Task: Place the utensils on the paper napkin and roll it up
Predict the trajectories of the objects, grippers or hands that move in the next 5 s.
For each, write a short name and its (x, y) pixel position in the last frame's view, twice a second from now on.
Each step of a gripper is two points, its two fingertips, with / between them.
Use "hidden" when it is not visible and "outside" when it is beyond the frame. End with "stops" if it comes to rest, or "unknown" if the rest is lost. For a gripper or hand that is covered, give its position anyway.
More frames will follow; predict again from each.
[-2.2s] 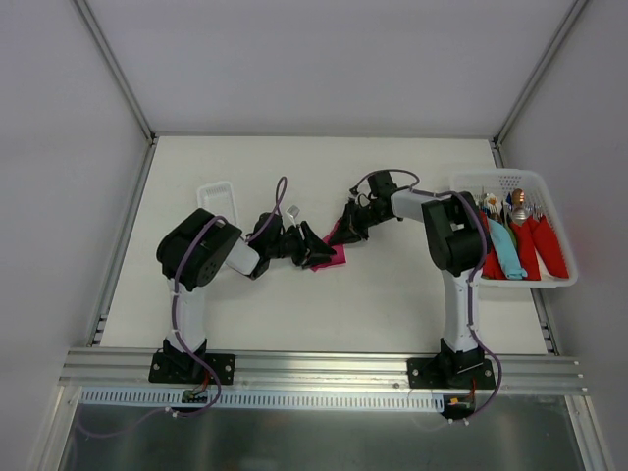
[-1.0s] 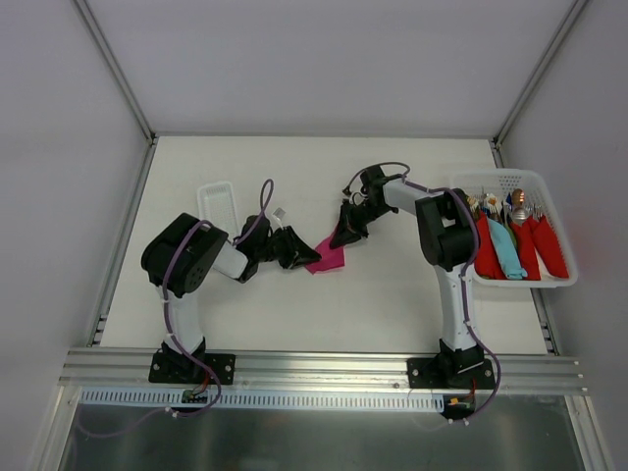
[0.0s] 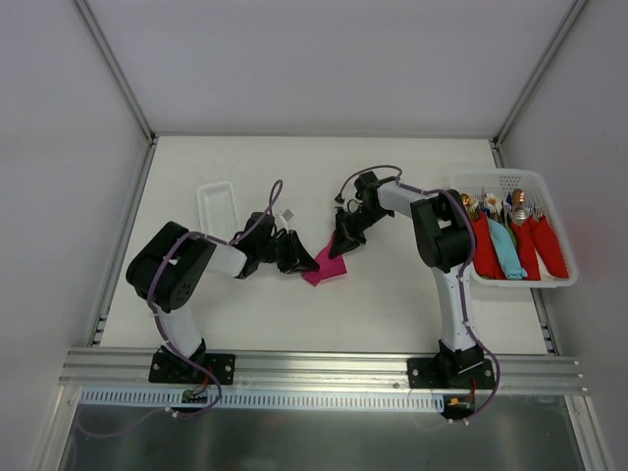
robot's left gripper: (318, 267)/(320, 266) (324, 269)/(325, 269) (323, 273)/(323, 273) (323, 272)/(323, 271) (323, 269)/(323, 269) (321, 269)/(323, 266) (325, 223)/(335, 219) (319, 248)/(329, 245) (324, 250)/(333, 248) (332, 249)/(337, 248) (335, 249)/(336, 249)
robot's right gripper: (330, 258)/(330, 258) (330, 258)/(330, 258) (337, 248)/(337, 248) (343, 242)/(344, 242) (325, 258)/(326, 258) (331, 266)/(332, 267) stops

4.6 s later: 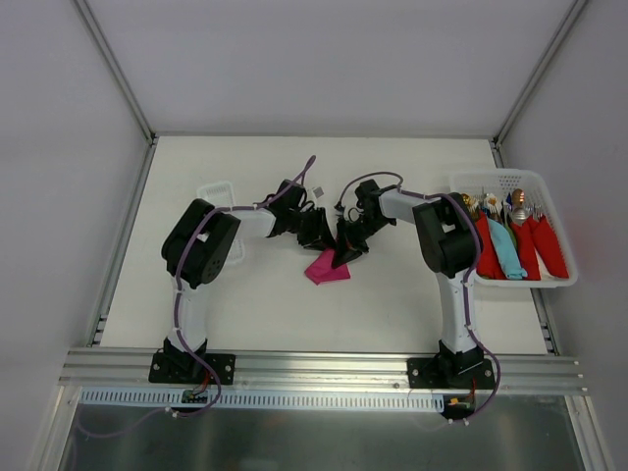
robot's left gripper: (332, 249)/(338, 248) (335, 250)/(336, 249) (330, 249)/(331, 248) (327, 248)/(328, 248) (329, 244)/(329, 244) (328, 249)/(328, 249) (328, 250)/(328, 249) (328, 249)/(328, 249) (325, 249)/(332, 244) (318, 258)/(332, 252) (330, 265)/(336, 263)
robot's right gripper: (333, 267)/(333, 267) (335, 267)/(335, 267) (342, 245)/(350, 247) (337, 242)/(351, 248) (332, 241)/(346, 250) (333, 247)/(344, 255) (328, 250)/(340, 259) (334, 256)/(335, 257) stops

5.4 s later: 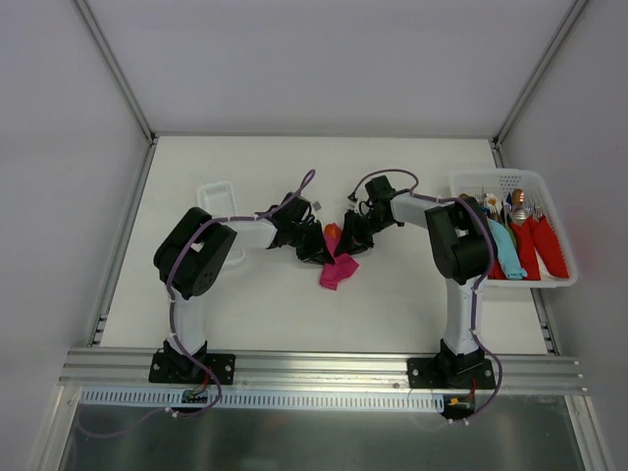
pink napkin roll with orange utensils: (336, 260) (334, 263) (331, 264) (332, 263) (334, 258) (338, 242) (337, 225) (331, 225) (329, 223) (318, 214) (293, 189)
robot's left gripper: (331, 265)/(332, 264) (331, 267)/(331, 267) (327, 268)/(328, 267) (330, 262)/(331, 262) (330, 262)/(331, 262) (326, 255)/(332, 252) (318, 244)/(329, 242) (323, 247)/(328, 246) (324, 248)/(325, 248) (316, 237)/(317, 238) (297, 209)/(298, 210)
robot's right gripper: (334, 255)/(338, 257) (327, 246)/(343, 254) (326, 248)/(341, 258) (324, 251)/(339, 260) (327, 251)/(331, 255) (331, 241)/(331, 241) (331, 218)/(331, 218) (322, 218)/(322, 218) (321, 215)/(321, 215) (321, 192)/(324, 193) (354, 164)/(356, 163)

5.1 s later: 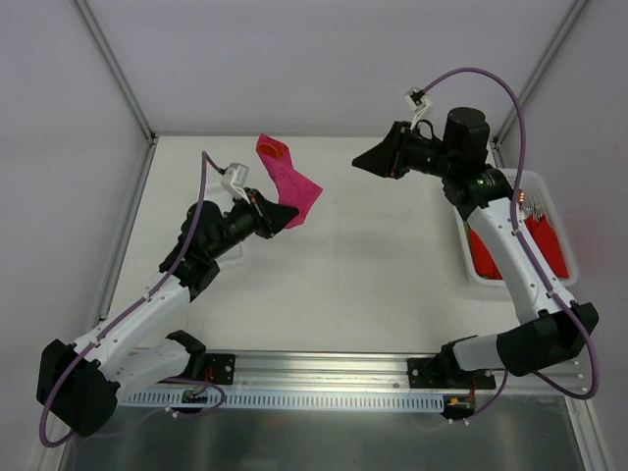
robot's right gripper: (352, 162)/(356, 161) (314, 193)/(319, 191) (298, 200)/(306, 197) (291, 198)/(299, 196) (289, 200)/(297, 199) (297, 207)/(302, 205) (303, 215)/(305, 215) (316, 214)/(317, 213) (336, 176)/(343, 173) (309, 190)/(317, 187) (300, 194)/(311, 192)

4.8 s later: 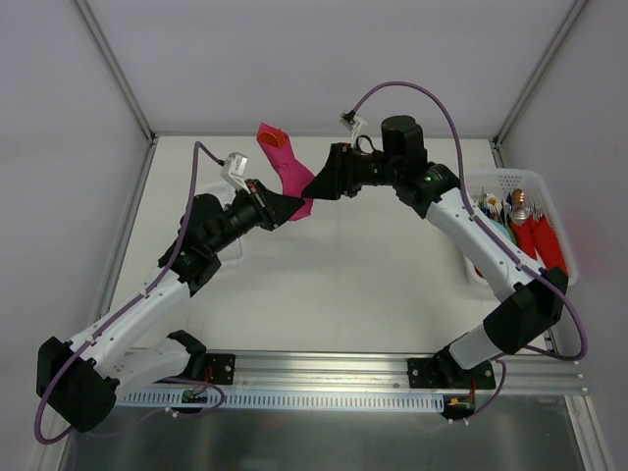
pink napkin roll with orange utensils: (289, 174) (290, 175) (293, 176) (295, 175) (299, 174) (338, 160) (434, 176) (511, 203) (505, 230) (489, 240) (481, 244)
robot's left gripper: (301, 199)/(303, 199) (304, 201)/(305, 201) (308, 203)/(309, 203) (313, 202)/(314, 202) (317, 200)/(317, 200) (299, 205)/(318, 212) (292, 217)/(314, 225) (297, 226)/(318, 234) (298, 227)/(320, 234) stops
robot's right gripper: (302, 194)/(312, 191) (296, 193)/(305, 191) (293, 198)/(300, 196) (298, 193)/(300, 193) (299, 189)/(299, 189) (332, 175)/(332, 175) (430, 188)/(430, 188) (523, 217)/(524, 217) (501, 244)/(502, 244) (485, 250)/(486, 250) (478, 256)/(478, 256)

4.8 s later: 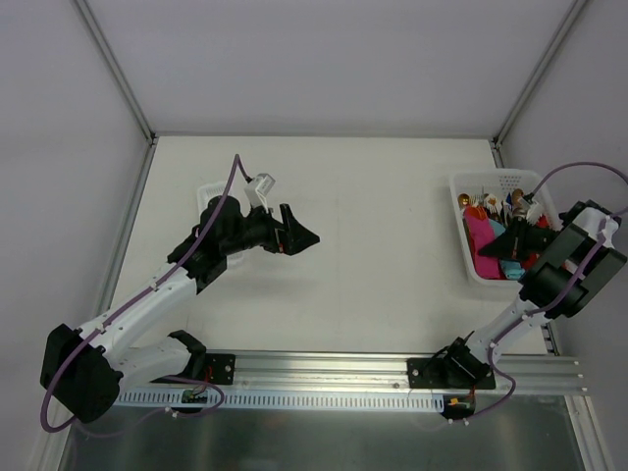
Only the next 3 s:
robot's left gripper: (297, 232)/(319, 237) (297, 231)/(319, 237) (297, 231)/(319, 237) (296, 230)/(318, 236) (293, 229)/(316, 235) (273, 226)/(302, 231) (243, 216)/(277, 217)
robot's right gripper: (480, 253)/(481, 253) (476, 258)/(477, 258) (478, 258)/(478, 259) (477, 258)/(478, 259) (480, 249)/(492, 255) (488, 221)/(513, 223) (369, 252)/(390, 236)

